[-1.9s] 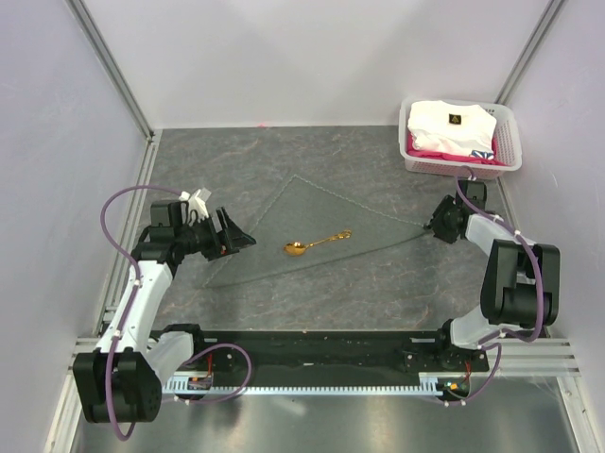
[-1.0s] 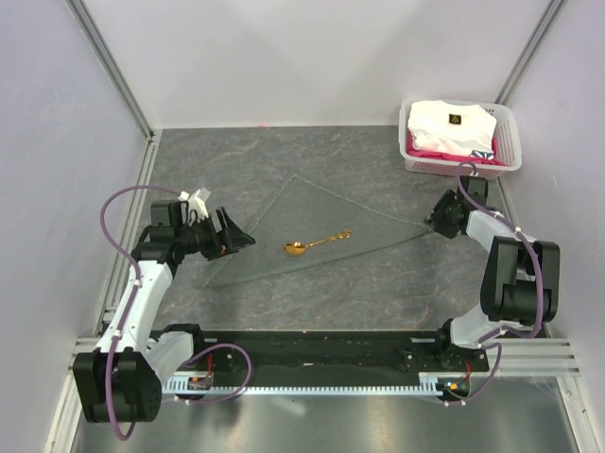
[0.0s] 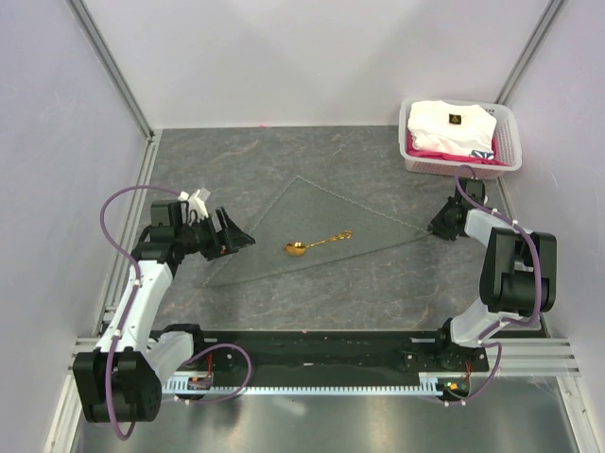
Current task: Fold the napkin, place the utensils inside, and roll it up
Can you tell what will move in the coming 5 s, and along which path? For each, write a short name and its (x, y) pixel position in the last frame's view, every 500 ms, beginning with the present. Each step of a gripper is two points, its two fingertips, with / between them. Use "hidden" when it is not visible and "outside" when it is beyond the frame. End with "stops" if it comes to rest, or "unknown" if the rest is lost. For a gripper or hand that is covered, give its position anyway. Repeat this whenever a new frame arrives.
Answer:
grey-green napkin: (312, 232) (311, 232) (306, 232) (298, 234) (294, 235) (293, 236) (293, 236) (293, 236) (293, 236) (301, 237) (316, 238)
gold spoon: (317, 243) (317, 243) (317, 243) (317, 243) (317, 243) (317, 243) (317, 243) (317, 243) (317, 243) (325, 244) (342, 246)
robot's left gripper: (237, 248)/(253, 240) (237, 248)/(253, 240) (237, 249)/(254, 241) (238, 251)/(254, 243) (238, 254)/(254, 246) (237, 254)/(253, 246) (235, 257)/(252, 248) (233, 259)/(251, 249) stops
robot's right gripper: (430, 229)/(433, 231) (428, 222)/(428, 222) (390, 207)/(390, 207) (341, 232)/(341, 232) (298, 243)/(298, 243) (289, 245)/(289, 245) (275, 240)/(296, 238) (349, 232)/(365, 236) (352, 243)/(362, 245) (353, 244)/(354, 245) (371, 244)/(371, 244)

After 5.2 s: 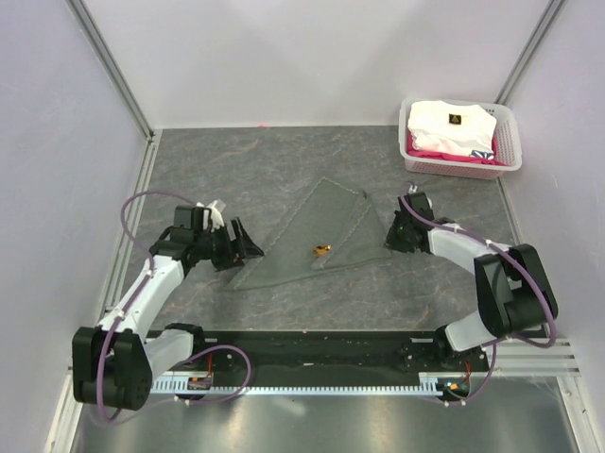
grey-green napkin: (320, 239) (346, 242) (346, 242) (346, 242) (346, 242) (346, 242) (347, 241) (356, 237) (362, 235) stops
gold spoon: (347, 246) (370, 250) (371, 250) (371, 250) (371, 250) (371, 250) (371, 250) (371, 250) (371, 250) hidden hidden
robot's left gripper: (244, 262)/(262, 253) (248, 261)/(268, 252) (236, 294)/(249, 281) (244, 294)/(255, 281) (248, 292)/(257, 277) (252, 287)/(256, 280) (256, 282)/(256, 282) (289, 233)/(289, 233) (341, 231)/(341, 231) (370, 239)/(370, 239) (372, 237)/(372, 237)
robot's right gripper: (387, 245)/(387, 245) (404, 248)/(416, 255) (396, 238)/(417, 249) (392, 235)/(413, 246) (391, 235)/(412, 246) (391, 235)/(411, 246) (391, 235)/(412, 246) (398, 238)/(420, 249) (404, 244)/(426, 255) (407, 249)/(429, 261) (390, 259)/(407, 270)

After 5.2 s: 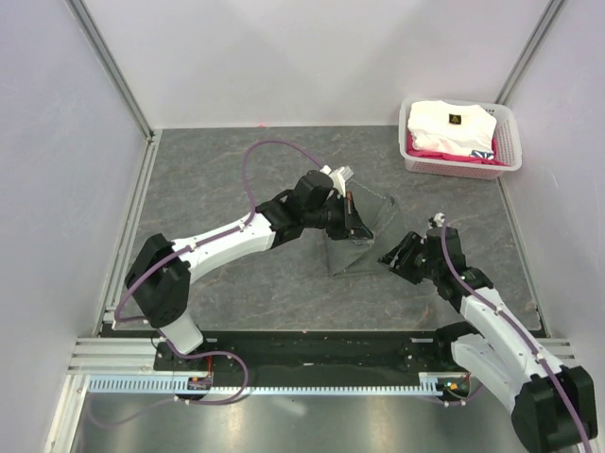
grey-green napkin: (366, 234) (366, 234) (366, 234) (366, 234) (366, 234) (366, 234) (366, 234) (359, 234) (343, 241) (339, 245) (351, 237)
robot's left gripper: (372, 236)/(372, 236) (372, 236)/(372, 236) (375, 232)/(375, 232) (382, 233)/(382, 233) (396, 236)/(396, 236) (398, 235)/(398, 235) (390, 225)/(390, 225) (304, 225)/(304, 225) (255, 270)/(255, 270) (266, 269)/(266, 269) (328, 227)/(328, 227)
robot's right gripper: (378, 260)/(389, 267) (350, 261)/(356, 265) (350, 268)/(356, 273) (350, 265)/(361, 272) (391, 259)/(411, 273) (404, 267)/(426, 283) (405, 266)/(428, 282) (378, 258)/(400, 270) (363, 255)/(386, 265) (364, 252)/(386, 262) (379, 256)/(402, 267)

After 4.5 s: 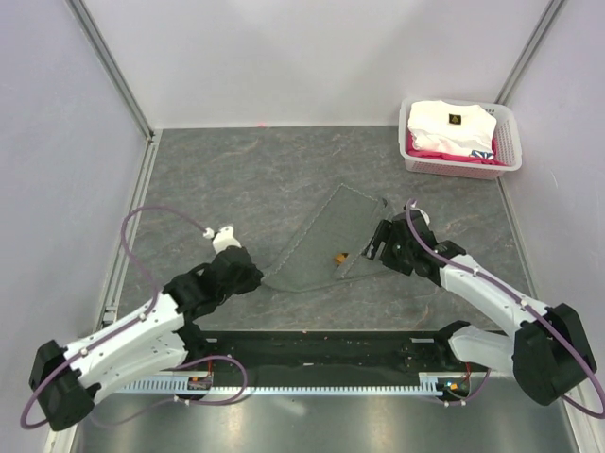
grey-green napkin: (337, 245) (350, 238) (359, 236) (362, 236) (362, 237) (362, 237) (362, 237) (362, 237) (340, 244) (321, 251) (318, 252)
robot's left gripper: (261, 272)/(261, 272) (320, 227)/(320, 227) (368, 232)/(368, 232) (388, 236)/(388, 236) (397, 244)/(397, 244) (397, 238)/(417, 239) (341, 202)/(365, 198) (288, 240)/(299, 237) (260, 233)/(269, 228) (250, 235)/(259, 229) (248, 248)/(258, 242)
robot's right gripper: (364, 253)/(386, 263) (375, 256)/(398, 266) (391, 262)/(415, 275) (397, 263)/(421, 277) (398, 267)/(423, 281) (398, 263)/(424, 278) (398, 249)/(422, 264) (395, 242)/(406, 247) (381, 252)/(381, 252) (350, 269)/(368, 279) (345, 301)/(364, 314)

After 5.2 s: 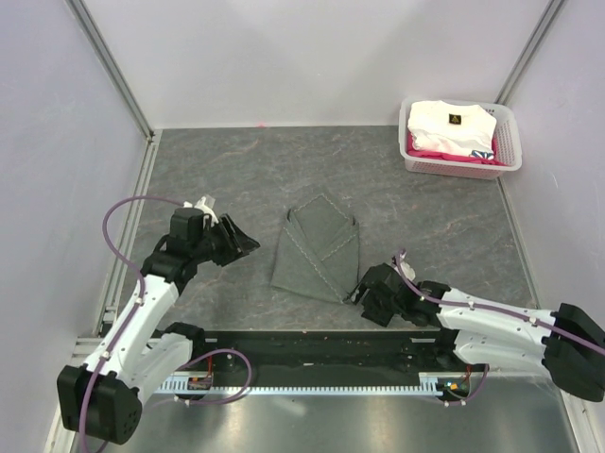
robot's left gripper: (248, 250)/(258, 244) (247, 255)/(257, 249) (246, 259)/(256, 253) (245, 262)/(255, 256) (245, 263)/(254, 257) (246, 267)/(255, 261) (254, 277)/(266, 268) (266, 283)/(277, 275) (273, 288)/(284, 280) (278, 287)/(285, 282) (284, 278)/(284, 278)
robot's right gripper: (345, 301)/(362, 314) (342, 299)/(353, 309) (342, 302)/(347, 307) (342, 298)/(342, 298) (341, 262)/(341, 262) (356, 279)/(356, 279) (357, 280)/(357, 280) (346, 274)/(367, 279) (345, 272)/(368, 277) (331, 273)/(356, 272) (314, 286)/(338, 276)

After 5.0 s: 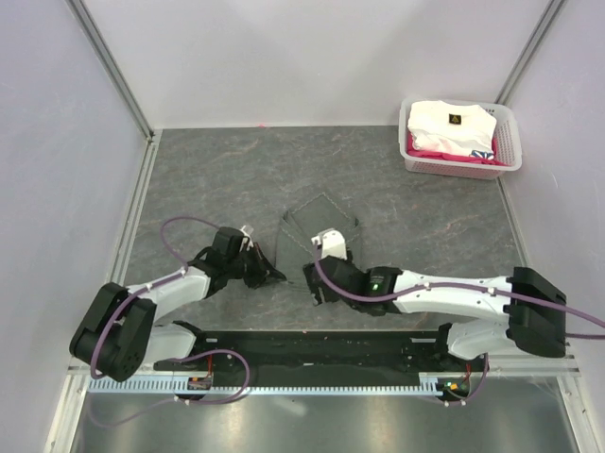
grey-green napkin: (319, 246) (317, 247) (316, 248) (314, 250) (313, 250) (311, 251) (309, 254) (304, 259) (301, 267) stops
robot's left gripper: (284, 277)/(284, 277) (285, 275)/(285, 275) (284, 275)/(284, 275) (283, 277)/(283, 277) (282, 277)/(282, 277) (279, 278)/(279, 278) (262, 284)/(275, 271) (245, 284)/(262, 270) (237, 286)/(255, 271) (232, 288)/(250, 272) (245, 280)/(258, 269)
robot's right gripper: (311, 288)/(335, 277) (282, 298)/(302, 280) (282, 296)/(301, 278) (288, 288)/(306, 272) (299, 286)/(309, 277) (298, 285)/(305, 278) (295, 283)/(296, 282) (288, 293)/(288, 293) (286, 302)/(286, 302) stops

